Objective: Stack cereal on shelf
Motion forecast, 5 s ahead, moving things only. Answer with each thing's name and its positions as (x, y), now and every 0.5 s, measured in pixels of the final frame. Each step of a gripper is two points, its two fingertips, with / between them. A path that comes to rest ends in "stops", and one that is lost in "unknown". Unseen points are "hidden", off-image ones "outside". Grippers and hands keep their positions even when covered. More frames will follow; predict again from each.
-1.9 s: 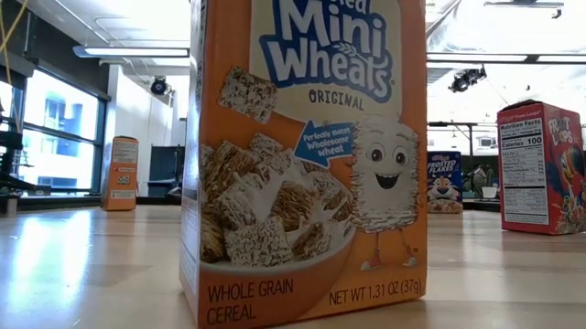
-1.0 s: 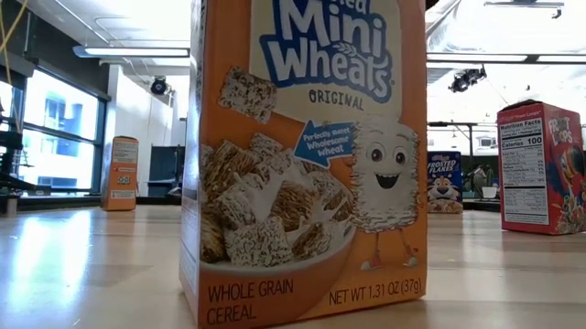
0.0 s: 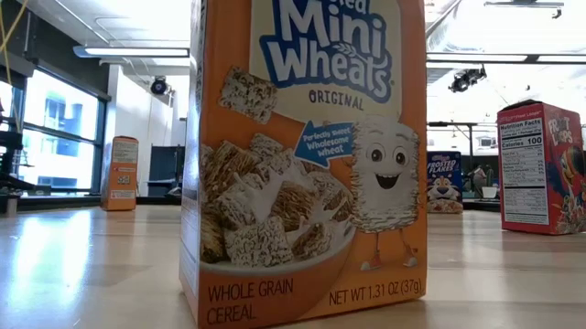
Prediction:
robot's left gripper: (248, 43)/(255, 36) (248, 43)/(255, 36) (248, 43)/(255, 36) (251, 41)/(258, 34) (257, 36)/(264, 27) stops
robot's right gripper: (346, 78)/(345, 83) (402, 26)/(392, 44) outside outside outside outside outside outside outside outside outside

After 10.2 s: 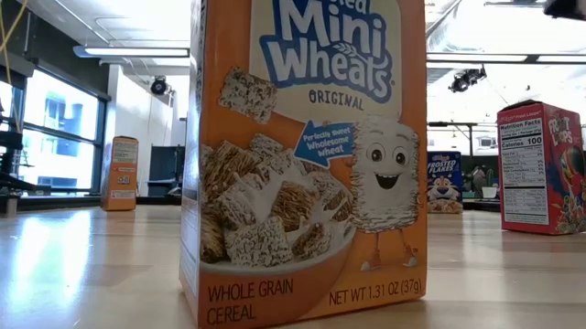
robot's right gripper: outside outside/(479, 7) (402, 16)/(393, 26) (385, 50)/(382, 52) (377, 77)/(375, 77) (373, 95)/(370, 96) (375, 97)/(372, 98) (374, 97)/(370, 98) (373, 95)/(370, 94) (376, 79)/(374, 78) (377, 42)/(377, 47)

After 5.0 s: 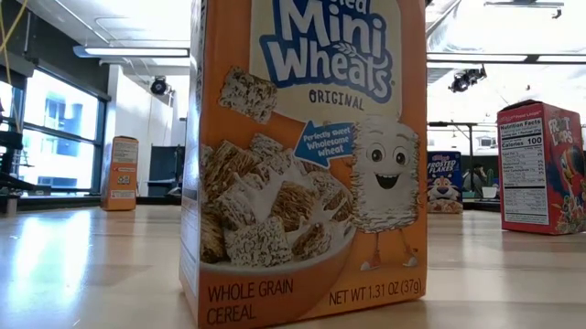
robot's left gripper: (256, 36)/(264, 27) (256, 36)/(264, 27) (256, 36)/(264, 27) (245, 45)/(251, 39) (225, 51)/(230, 48) (194, 52)/(200, 48) (191, 54)/(196, 50) (192, 53)/(197, 49) (194, 51)/(200, 46) stops
robot's right gripper: (377, 42)/(377, 47) (396, 16)/(392, 29) (409, 62)/(409, 69) (359, 68)/(367, 72) (323, 80)/(338, 79) (317, 99)/(337, 97) (325, 103)/(339, 103) (330, 107)/(336, 107) (332, 108)/(334, 108) stops

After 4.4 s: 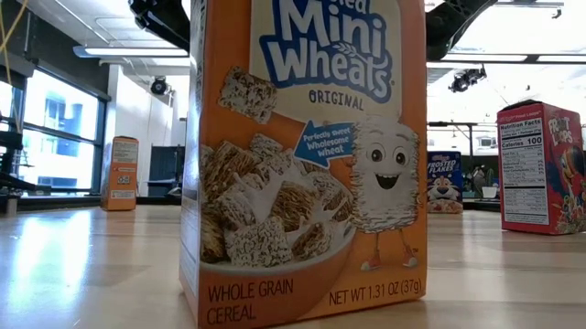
robot's right gripper: (332, 107)/(334, 107) (330, 108)/(332, 108) (324, 104)/(326, 104) (323, 104)/(324, 104) (327, 81)/(329, 81) (329, 47)/(331, 47) (320, 4)/(327, 11) outside outside outside outside

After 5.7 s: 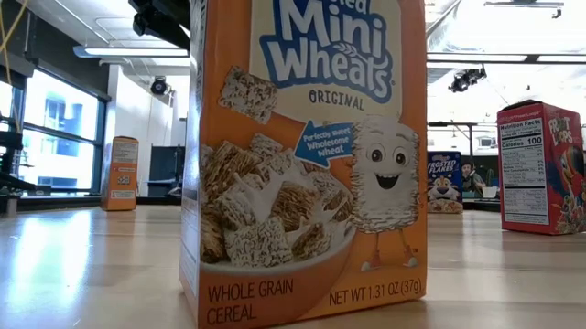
orange Mini Wheats cereal box: (306, 133) (306, 133) (306, 133) (306, 133) (308, 132) (303, 117) (293, 74) (309, 37) (332, 32) (352, 48) (370, 74)
robot's right gripper: outside outside outside/(328, 20) outside/(322, 39) outside/(331, 30) outside/(338, 22) outside outside outside/(348, 6) (366, 18)/(366, 27) (380, 52)/(380, 56)

